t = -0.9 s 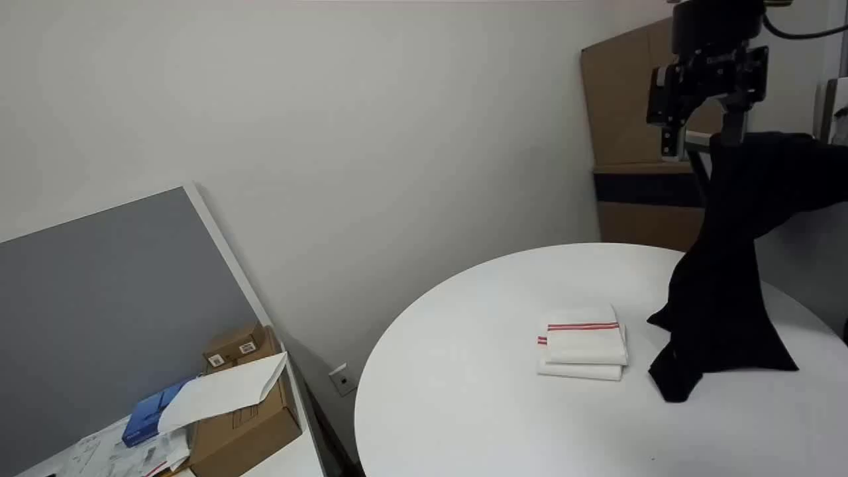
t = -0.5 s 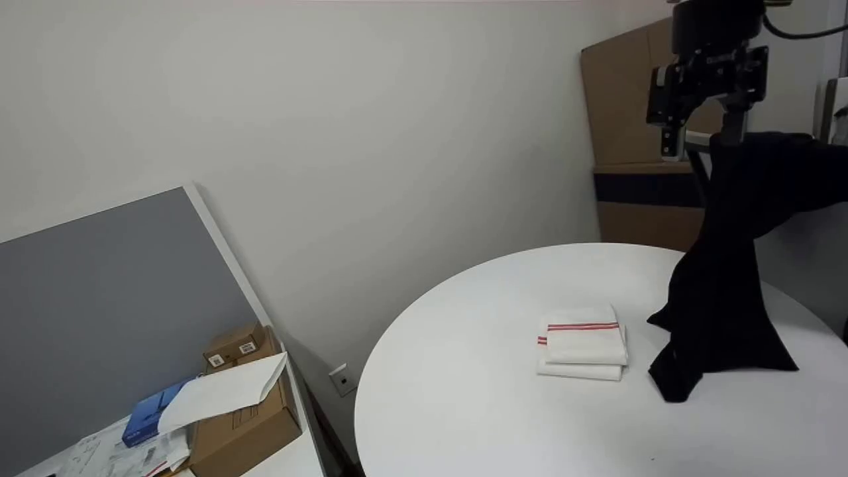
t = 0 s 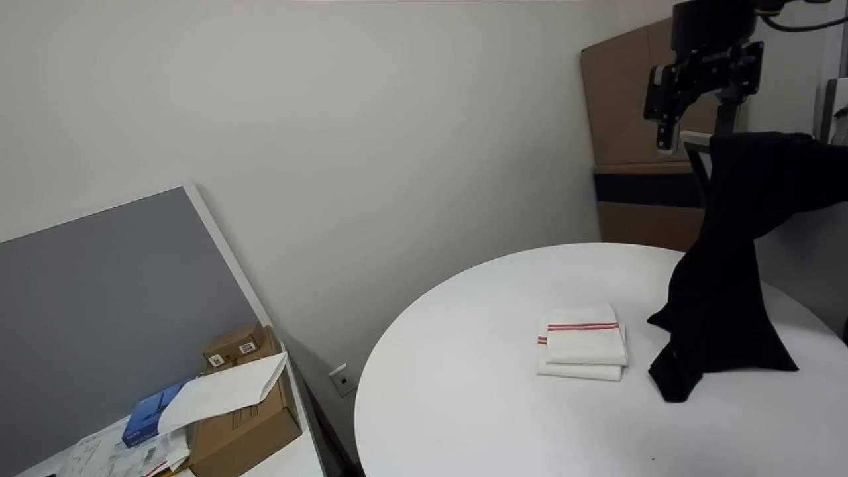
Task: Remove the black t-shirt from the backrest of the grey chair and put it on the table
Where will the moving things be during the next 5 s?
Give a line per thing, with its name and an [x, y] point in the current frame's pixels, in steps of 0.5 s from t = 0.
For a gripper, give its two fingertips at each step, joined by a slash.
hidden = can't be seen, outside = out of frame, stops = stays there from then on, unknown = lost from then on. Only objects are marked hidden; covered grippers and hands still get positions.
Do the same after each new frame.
black t-shirt: [737, 257] [737, 257] [737, 257] [738, 257] [739, 256] [739, 256] [739, 254] [738, 248] [704, 198] [654, 127] [583, 123]
gripper: [723, 135]/[671, 153] [735, 131]/[685, 155] [791, 101]/[734, 133] [794, 136]/[746, 162] [785, 143]/[767, 153] [784, 143]/[767, 153] [780, 136]/[760, 147] [767, 135]/[761, 139] [712, 72]/[705, 75] outside [570, 18]/[565, 18]

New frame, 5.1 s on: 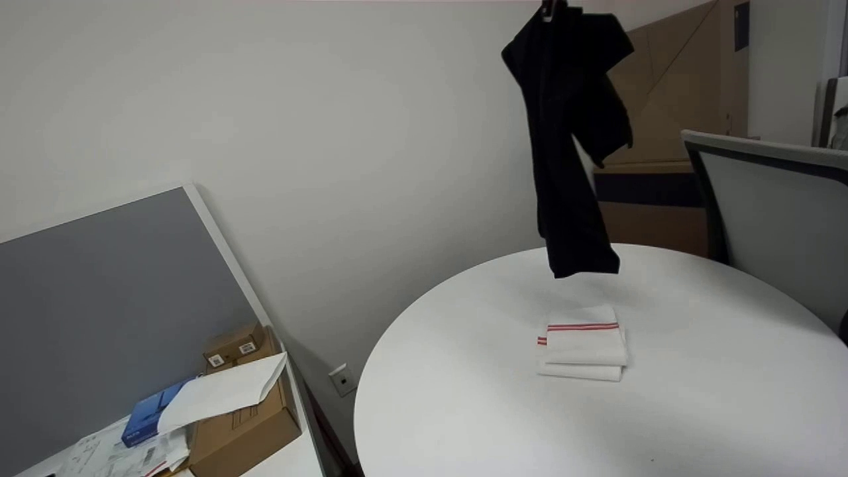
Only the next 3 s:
black t-shirt: [572, 125] [459, 235] [443, 300] [434, 363] [448, 408] [453, 416] [453, 416]
gripper: [553, 25]/[548, 26] [432, 124]/[428, 126] [399, 225]/[395, 228] [417, 268]/[414, 271] [451, 331]/[436, 344] [492, 319]/[456, 344] [560, 275]/[521, 294]

